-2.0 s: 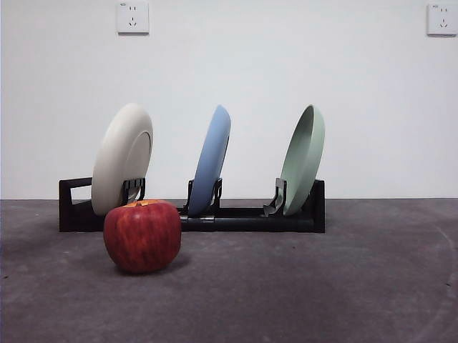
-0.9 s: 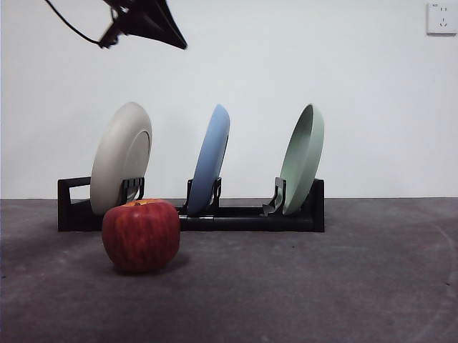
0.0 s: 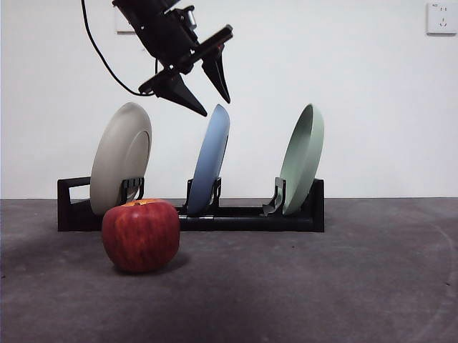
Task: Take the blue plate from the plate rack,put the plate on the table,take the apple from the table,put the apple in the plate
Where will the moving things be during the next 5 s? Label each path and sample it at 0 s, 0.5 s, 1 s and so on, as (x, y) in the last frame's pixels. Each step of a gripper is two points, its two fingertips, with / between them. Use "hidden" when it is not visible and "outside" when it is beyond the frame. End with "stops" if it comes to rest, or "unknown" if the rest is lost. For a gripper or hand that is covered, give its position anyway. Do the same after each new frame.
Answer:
blue plate: (210, 160) (210, 160) (214, 151) (258, 48) (303, 55) (355, 126) (371, 186) (369, 209) (353, 244) (362, 247) (367, 250)
left gripper: (206, 116)/(229, 103) (216, 118)/(231, 111) (232, 112)/(236, 110) outside outside (434, 120)/(441, 127) (437, 179)/(445, 187) (422, 214)/(430, 222) (395, 262)/(401, 271) (408, 266)/(416, 277) (416, 267)/(427, 281)

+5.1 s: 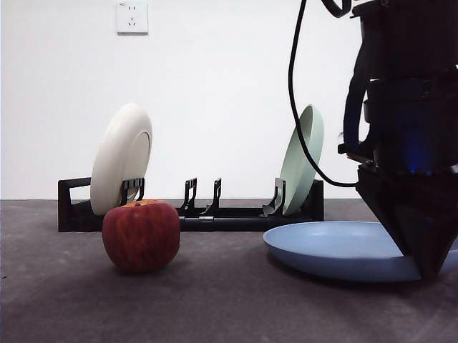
red apple: (142, 236) (142, 236) (142, 236) (142, 236) (142, 236) (142, 236) (142, 236) (142, 236) (179, 225) (256, 76) (349, 119)
left gripper: (417, 267)/(429, 282) (411, 268)/(453, 301) (389, 169)/(440, 186) (365, 17)/(414, 6) outside outside outside outside outside outside outside
right gripper: outside outside outside outside outside (271, 39)/(275, 41) (122, 105)/(204, 126) (102, 232)/(189, 231) (143, 232)/(214, 227) (228, 82)/(288, 82) (321, 127)/(381, 121)

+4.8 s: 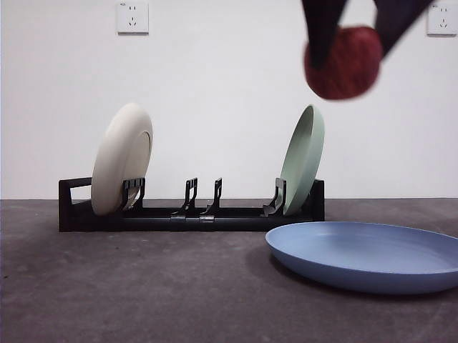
red apple: (343, 63) (357, 212) (364, 222) (368, 231) (363, 233) stops
right gripper: (318, 70)/(375, 64) (327, 222)/(392, 216) (333, 233)/(399, 227) (334, 208)/(406, 206) outside outside outside outside outside outside outside

